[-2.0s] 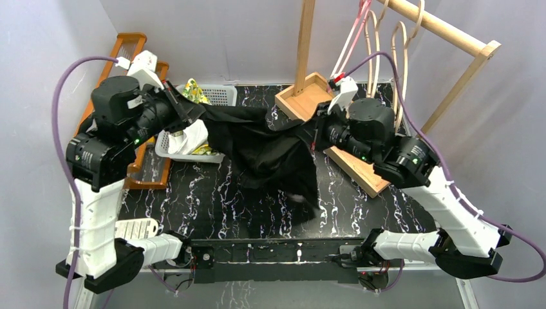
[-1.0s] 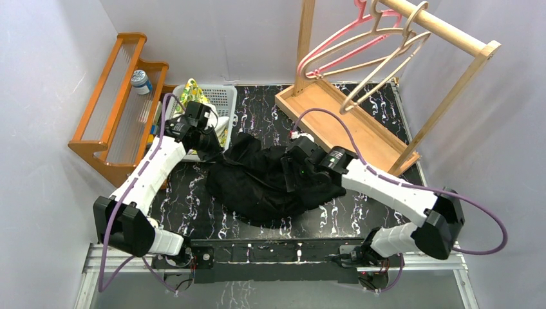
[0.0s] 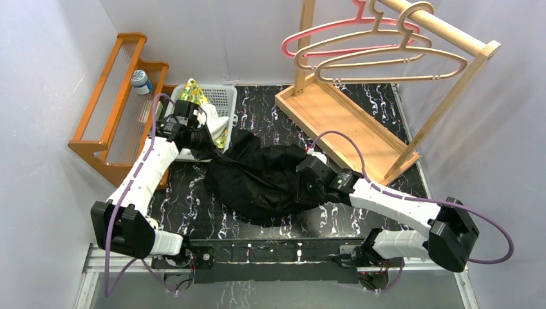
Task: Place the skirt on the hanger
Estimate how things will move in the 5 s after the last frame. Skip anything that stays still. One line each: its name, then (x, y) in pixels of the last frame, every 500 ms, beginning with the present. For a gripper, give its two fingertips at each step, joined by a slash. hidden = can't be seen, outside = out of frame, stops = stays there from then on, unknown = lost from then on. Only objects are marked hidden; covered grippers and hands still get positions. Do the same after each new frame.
black skirt: (263, 178) (263, 178) (262, 169) (258, 152) (255, 201) stops
beige hanger: (393, 59) (390, 60) (397, 67) (409, 74) (382, 50) (395, 61) (385, 54) (386, 57) (389, 56) (392, 57) (387, 56)
robot's left gripper: (219, 156)/(220, 155) (219, 156)/(221, 156) (206, 143)/(208, 142) (186, 112)/(187, 111) (207, 160)/(208, 159) (209, 171)/(210, 171) (211, 179)/(215, 177) (205, 155)/(218, 149) (206, 141)/(222, 134) (211, 140)/(227, 132) (212, 140)/(228, 132)
robot's right gripper: (295, 199)/(302, 199) (294, 210)/(299, 209) (294, 174)/(294, 174) (317, 138)/(317, 138) (310, 175)/(310, 175) (306, 182)/(306, 182) (307, 189)/(308, 189) (306, 162)/(326, 160) (337, 66)/(359, 78) (347, 64)/(367, 73) (344, 61)/(368, 67)

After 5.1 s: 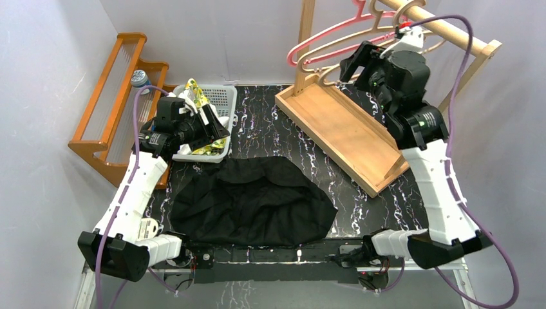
beige hanger: (386, 56) (387, 61) (386, 60) (394, 61) (388, 65) (394, 71) (400, 71) (388, 94) (356, 138) (316, 158) (294, 157)
beige hanger: (361, 45) (359, 47) (359, 49) (369, 52) (366, 54) (362, 52) (363, 52) (356, 51) (367, 52) (365, 50) (361, 46)
robot's left gripper: (212, 140)/(228, 132) (213, 140)/(229, 132) (213, 140)/(229, 132) (213, 140)/(229, 132) (213, 143)/(229, 135) (213, 144)/(229, 135) (213, 144)/(230, 135) (214, 144)/(231, 135) (211, 130)/(233, 120) (222, 123)/(242, 115) (228, 120)/(240, 113)
robot's right gripper: (344, 61)/(367, 68) (356, 45)/(377, 54) (364, 59)/(385, 66) (373, 48)/(394, 55) (376, 53)/(401, 62) (386, 71)/(389, 73) (397, 68)/(397, 68) (403, 81)/(403, 81) (383, 120)/(383, 120) (349, 164)/(349, 164) (317, 164)/(317, 164)

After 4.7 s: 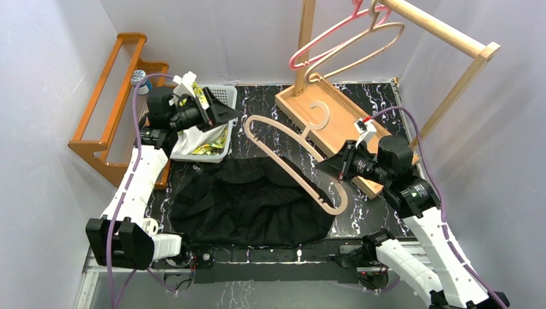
beige hanger: (299, 158) (290, 157) (285, 159) (284, 164) (283, 164) (284, 163) (287, 166) (310, 176) (329, 181) stops
robot's left gripper: (228, 120)/(240, 113) (236, 115)/(242, 126) (250, 134)/(251, 146) (250, 145)/(249, 152) (250, 152)/(250, 154) (252, 152)/(252, 154) (252, 152)/(251, 156) (222, 137)/(241, 140) (213, 183)/(229, 181) (217, 181)/(230, 180) (220, 175)/(236, 173)
robot's right gripper: (317, 164)/(317, 164) (310, 165)/(310, 165) (311, 161)/(311, 161) (311, 166)/(311, 166) (309, 167)/(311, 161) (288, 157)/(290, 149) (275, 155)/(275, 155) (304, 168)/(304, 168) (314, 167)/(314, 167) (312, 169)/(312, 169) (311, 169)/(311, 169)

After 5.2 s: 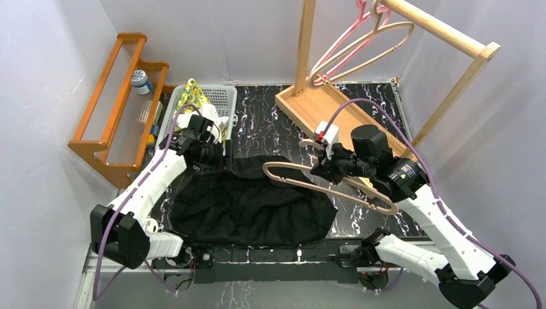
beige hanger: (329, 183) (327, 182) (325, 180) (320, 177) (313, 175) (306, 172) (292, 174) (284, 175) (276, 176) stops
robot's left gripper: (221, 175)/(236, 173) (219, 176)/(232, 175) (220, 171)/(229, 170) (226, 172)/(227, 172) (224, 164)/(225, 164) (226, 155)/(228, 155) (237, 156)/(238, 156) (244, 163)/(250, 162) (226, 151)/(236, 155) (241, 157)/(244, 164) (238, 156)/(239, 161)
robot's right gripper: (311, 169)/(311, 169) (309, 169)/(309, 169) (307, 169)/(307, 169) (302, 167)/(302, 167) (300, 159)/(300, 159) (293, 164)/(293, 164) (273, 168)/(273, 168) (267, 171)/(267, 171) stops

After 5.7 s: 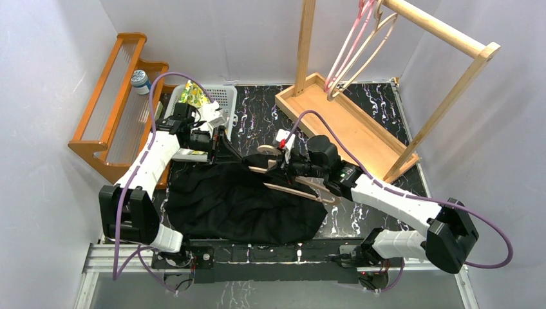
black skirt: (246, 201) (241, 201) (240, 201) (240, 202) (240, 202) (236, 203) (228, 194) (225, 190) (225, 189) (225, 188) (231, 183)
beige hanger: (273, 177) (269, 176) (268, 176) (267, 176) (264, 175) (260, 170) (255, 144) (252, 132) (252, 129) (251, 129) (250, 134)
robot's left gripper: (243, 159)/(242, 160) (240, 151)/(241, 162) (234, 154)/(236, 164) (243, 168)/(243, 173) (248, 173)/(247, 178) (245, 172)/(245, 174) (242, 161)/(242, 163) (235, 144)/(236, 147) (234, 138)/(235, 141) stops
robot's right gripper: (265, 171)/(265, 171) (258, 169)/(258, 169) (257, 168)/(257, 168) (255, 169)/(255, 169) (254, 168)/(254, 168) (258, 170)/(264, 158) (295, 169)/(303, 157) (308, 174)/(316, 169) (285, 184)/(296, 185) (269, 169)/(278, 171) (273, 172)/(273, 172)

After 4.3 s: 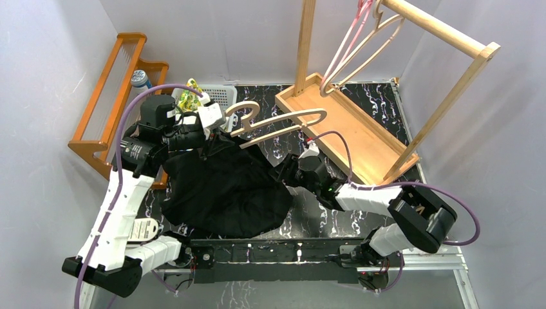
black skirt: (225, 189) (225, 187) (238, 179) (241, 177) (242, 176) (249, 175) (253, 175) (255, 179) (260, 178) (254, 182) (253, 183)
beige hanger: (252, 129) (249, 129) (251, 140) (248, 143) (245, 142) (247, 144) (247, 146) (250, 151) (242, 152) stops
robot's left gripper: (234, 139)/(235, 142) (232, 139)/(233, 142) (233, 151)/(234, 154) (228, 151)/(229, 154) (226, 150)/(227, 153) (229, 156)/(230, 159) (234, 160)/(234, 163) (234, 163)/(234, 166) (230, 165)/(231, 167) stops
robot's right gripper: (269, 170)/(278, 173) (279, 165)/(279, 165) (309, 146)/(309, 146) (313, 134)/(313, 134) (314, 138)/(314, 138) (314, 128)/(314, 128) (310, 124)/(310, 124) (314, 128)/(314, 128) (300, 127)/(300, 127) (299, 136)/(299, 136) (287, 143)/(287, 143)

